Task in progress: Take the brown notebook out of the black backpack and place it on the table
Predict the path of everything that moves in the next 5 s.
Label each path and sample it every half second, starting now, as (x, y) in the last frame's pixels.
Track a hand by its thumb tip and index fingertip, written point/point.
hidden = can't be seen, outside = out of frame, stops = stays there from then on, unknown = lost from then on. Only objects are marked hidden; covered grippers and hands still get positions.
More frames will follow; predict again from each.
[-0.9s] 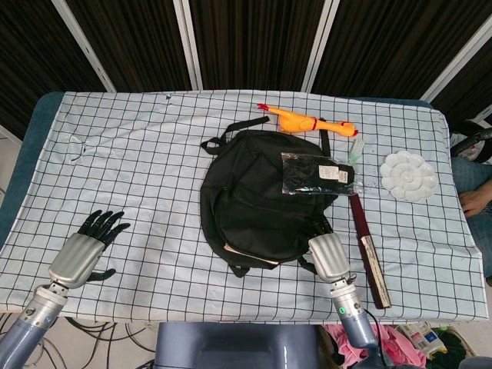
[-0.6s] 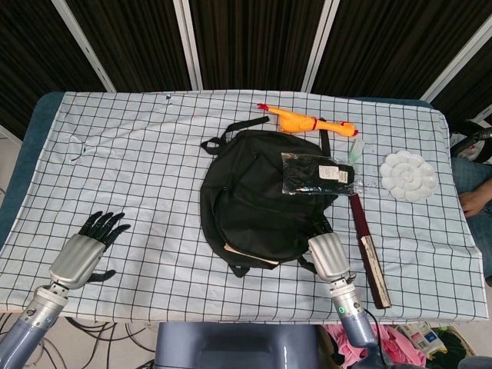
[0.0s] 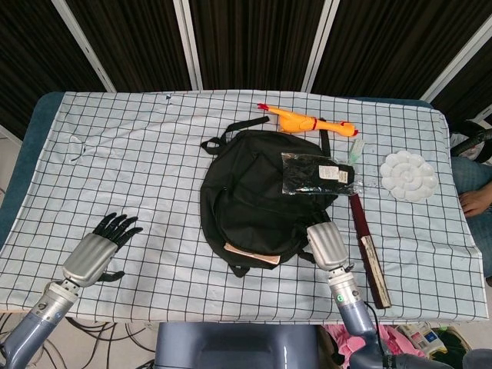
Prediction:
left robot hand: (124, 273)/(142, 229) (154, 277)/(177, 237) (194, 261)/(214, 225) (214, 251)/(230, 221) (223, 243)/(240, 221) (231, 236)/(248, 219) (232, 238)/(247, 223) (237, 239)/(251, 226) (242, 238)/(252, 229) (243, 236)/(249, 230) (236, 233)/(241, 229)
right robot hand: (298, 248)/(300, 217) (303, 218)/(305, 191) (311, 200)/(311, 170) (315, 194)/(316, 164) (321, 191)/(321, 159) stops

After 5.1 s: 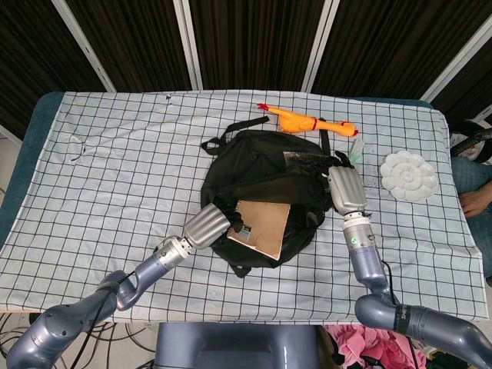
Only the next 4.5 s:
brown spiral notebook: (260, 224) (237, 223) (196, 196) (166, 151) (162, 137) (171, 143) (171, 161) (164, 184) (161, 200) (163, 204)
left robot hand: (234, 232)/(239, 229) (209, 226)/(216, 218) (167, 184)/(169, 176) (137, 143)/(137, 137) (135, 131)/(135, 123) (146, 139)/(147, 130) (145, 165)/(147, 151) (130, 199)/(137, 173) (97, 235)/(105, 197) (62, 259)/(63, 216)
right robot hand: (324, 192)/(324, 161) (328, 190)/(326, 160) (328, 193)/(326, 163) (323, 207)/(320, 176) (328, 237)/(325, 199) (375, 223)/(371, 184) (380, 223)/(378, 182) (383, 218)/(384, 178) (391, 217)/(395, 175) (407, 251)/(412, 208)

